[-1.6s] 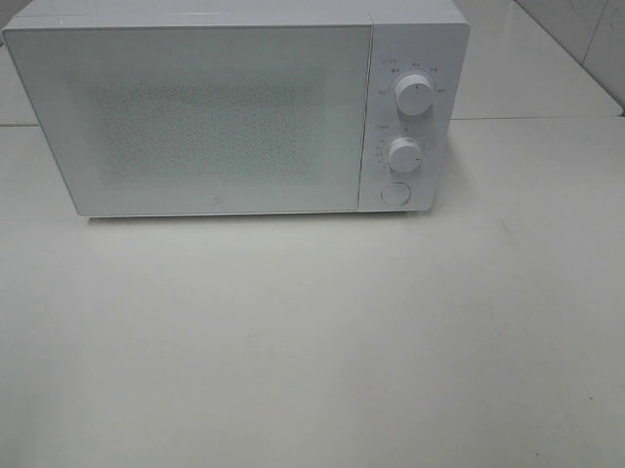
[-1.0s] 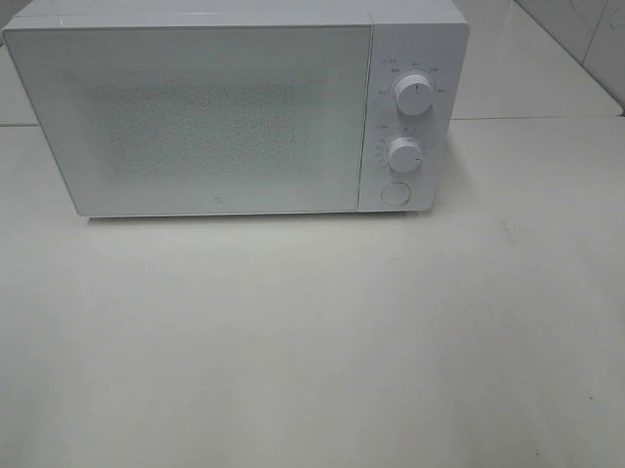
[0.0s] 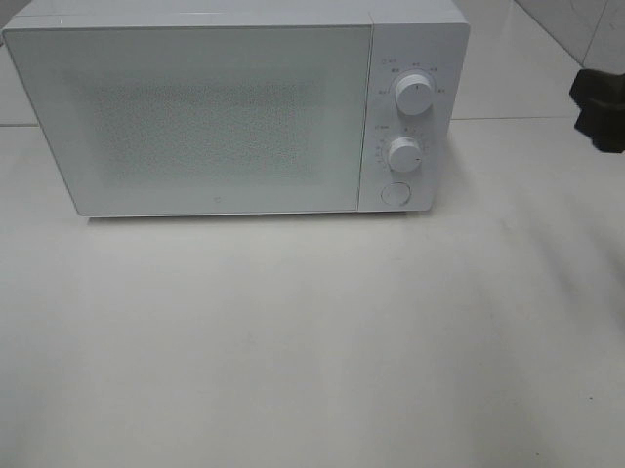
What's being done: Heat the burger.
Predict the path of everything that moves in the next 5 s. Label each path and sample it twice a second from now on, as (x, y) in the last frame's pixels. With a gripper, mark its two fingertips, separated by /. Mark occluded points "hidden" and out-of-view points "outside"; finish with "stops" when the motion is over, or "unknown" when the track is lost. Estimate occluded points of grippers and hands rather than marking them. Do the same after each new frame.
right gripper: (572, 92)/(582, 75) (498, 147)/(506, 135) (423, 203)/(430, 195) (426, 193)/(433, 189) (438, 214)/(439, 205) (439, 218)/(440, 209) (417, 208)/(418, 200) (394, 198)/(395, 191) (390, 197)/(391, 190) (394, 194)/(394, 187) (388, 191)/(389, 184)

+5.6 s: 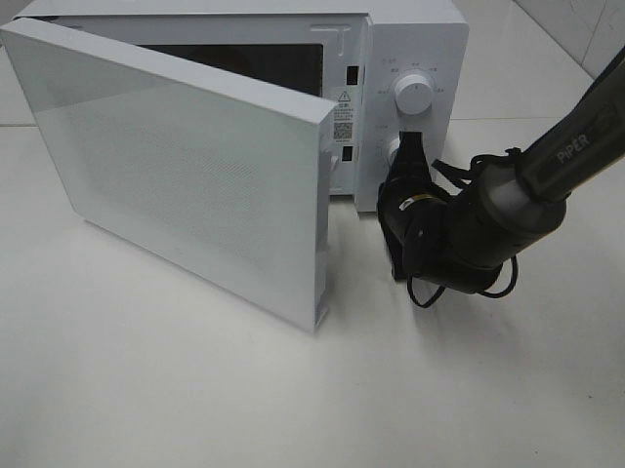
microwave door: (179, 169) (117, 219) (64, 250) stops
right gripper: (385, 192)/(386, 185) (385, 192)/(386, 185) (389, 189)/(390, 182) (366, 185)/(369, 174) (344, 182)/(349, 167) (349, 184)/(355, 146) (397, 195)/(401, 106) (389, 190)/(395, 81) (340, 192)/(347, 80) (302, 199)/(307, 87) (270, 193)/(273, 88)

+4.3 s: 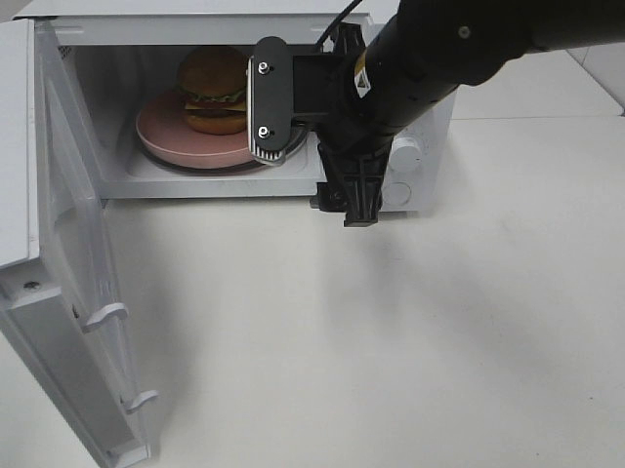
pink plate: (214, 127) (214, 127) (214, 127) (214, 127) (214, 127) (219, 128) (226, 129) (234, 131) (233, 143) (244, 157) (280, 171)
burger: (218, 90) (218, 90) (218, 90) (218, 90) (218, 90) (225, 89) (236, 89) (247, 88) (242, 99) (251, 109) (289, 119)
right gripper: (314, 202)/(320, 86) (282, 195)/(287, 88) (251, 189)/(253, 89) (229, 194)/(231, 101) (220, 183)/(222, 132) (223, 173)/(224, 152) (231, 173)/(232, 157) (239, 174)/(239, 162) (248, 190)/(247, 179) (270, 208)/(268, 195) (314, 224)/(312, 211)

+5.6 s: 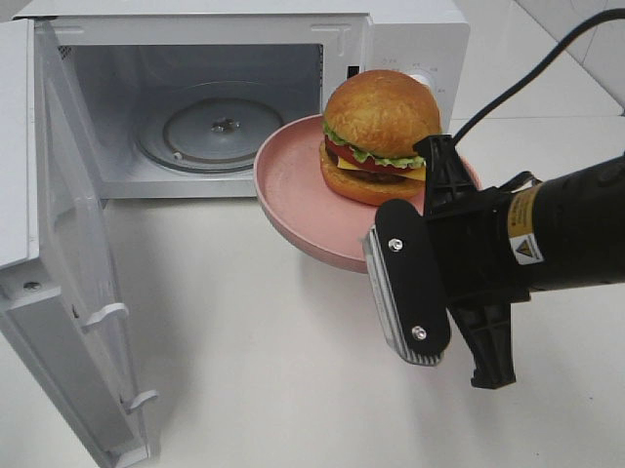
pink plate: (368, 192) (471, 213) (600, 236) (615, 235) (623, 234) hidden hidden hidden hidden hidden (623, 343)
burger: (381, 137) (484, 158) (623, 195) hidden hidden hidden hidden hidden hidden hidden hidden
right gripper: (422, 248)/(421, 233) (537, 271)/(537, 255) (623, 289)/(623, 273) (623, 279)/(623, 264) (623, 275)/(623, 260) (623, 279)/(623, 266) (623, 283)/(623, 271) (612, 294)/(618, 283) (609, 317)/(615, 305) (612, 327)/(617, 315) (609, 329)/(614, 317)

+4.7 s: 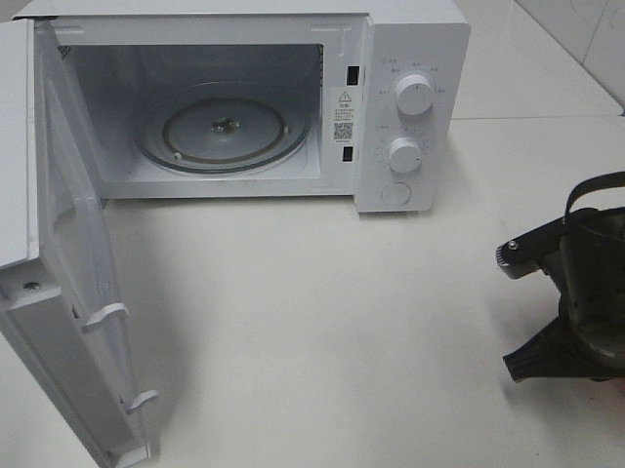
right gripper: (615, 328)/(620, 316) (605, 330)/(610, 318) (595, 361)/(607, 310) (571, 366)/(619, 279) outside outside outside outside outside outside outside

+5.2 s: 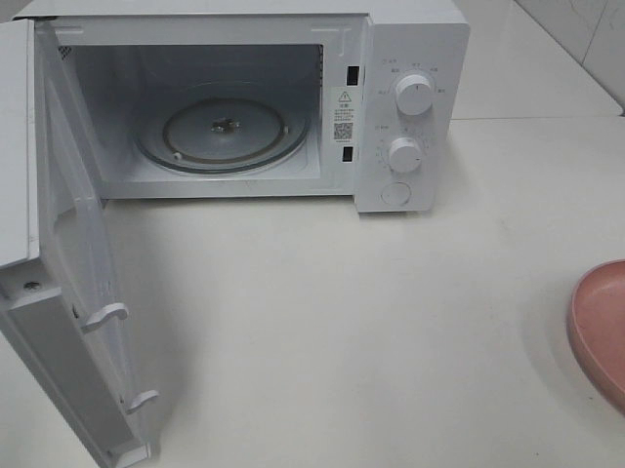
microwave door: (61, 251) (61, 251) (61, 251) (61, 251) (61, 251) (61, 251) (61, 251) (160, 190) (196, 136) (198, 124) (198, 121)
left gripper: outside outside outside outside outside outside outside (86, 166)/(82, 156) (162, 144)/(158, 134) (233, 102)/(229, 93) (282, 82)/(279, 72)

